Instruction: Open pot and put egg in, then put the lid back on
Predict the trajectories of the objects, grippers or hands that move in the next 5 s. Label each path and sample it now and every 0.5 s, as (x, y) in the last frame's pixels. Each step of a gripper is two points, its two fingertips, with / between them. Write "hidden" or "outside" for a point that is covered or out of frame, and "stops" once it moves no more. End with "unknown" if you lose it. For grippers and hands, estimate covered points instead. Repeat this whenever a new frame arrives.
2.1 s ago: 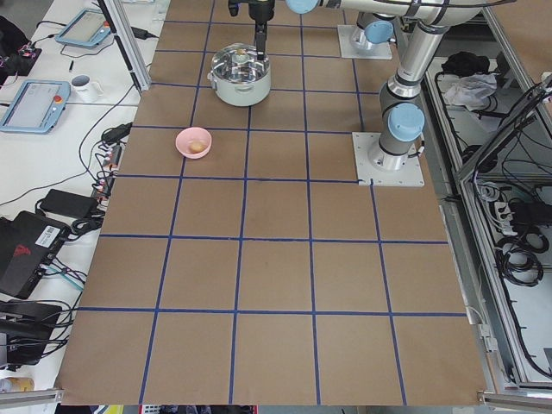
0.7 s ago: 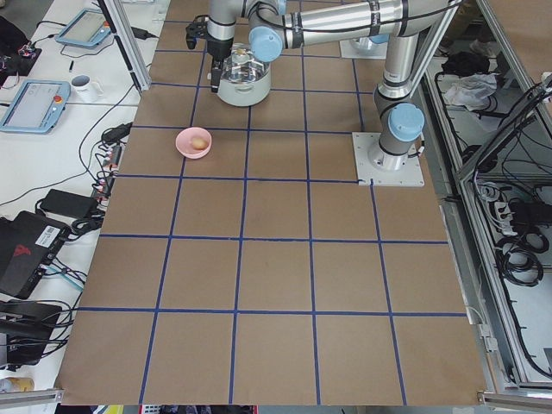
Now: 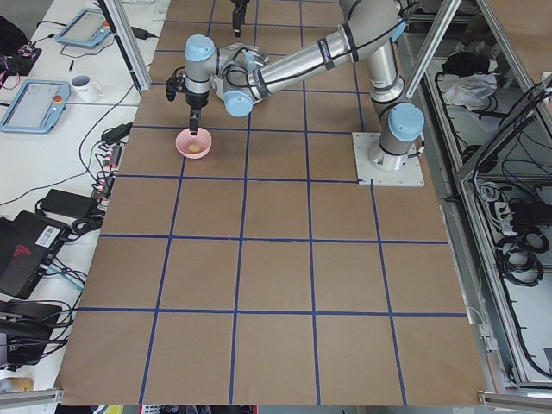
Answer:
brown egg: (195, 148) (197, 146) (198, 145) (198, 146) (198, 146) (198, 146) (198, 146) (198, 145) (203, 127) (212, 98) (222, 68)
glass pot lid: (241, 63) (241, 63) (241, 63) (240, 63) (239, 62) (239, 50) (240, 29) (241, 9) hidden hidden hidden
left gripper: (193, 135)/(195, 129) (189, 142)/(192, 135) (187, 148)/(191, 141) (189, 151)/(193, 143) (192, 152)/(196, 144) (194, 152)/(198, 144) (194, 151)/(198, 143) (195, 150)/(198, 143) (201, 132)/(204, 125) (211, 103)/(213, 96) (222, 73)/(223, 67)
right gripper: (237, 37)/(238, 31) (238, 50)/(239, 44) (239, 60)/(239, 53) (240, 61)/(240, 55) (239, 59)/(239, 53) outside outside outside outside outside outside

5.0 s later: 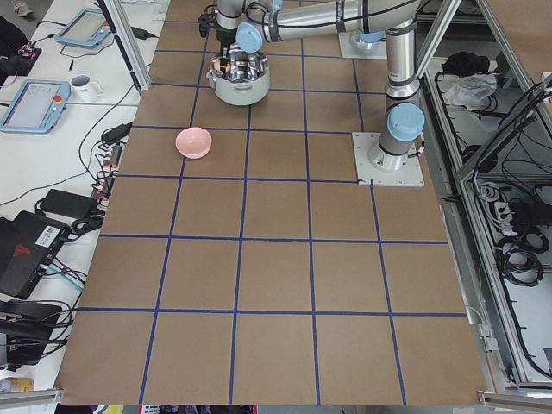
brown egg: (223, 66) (232, 66) (238, 69) (239, 78) (239, 81) hidden hidden hidden hidden hidden hidden
left gripper: (223, 71)/(224, 64) (232, 71)/(233, 64) (238, 68)/(239, 62) (239, 57)/(240, 51) (255, 54)/(255, 48) (261, 56)/(260, 50) (263, 57)/(262, 51) stops

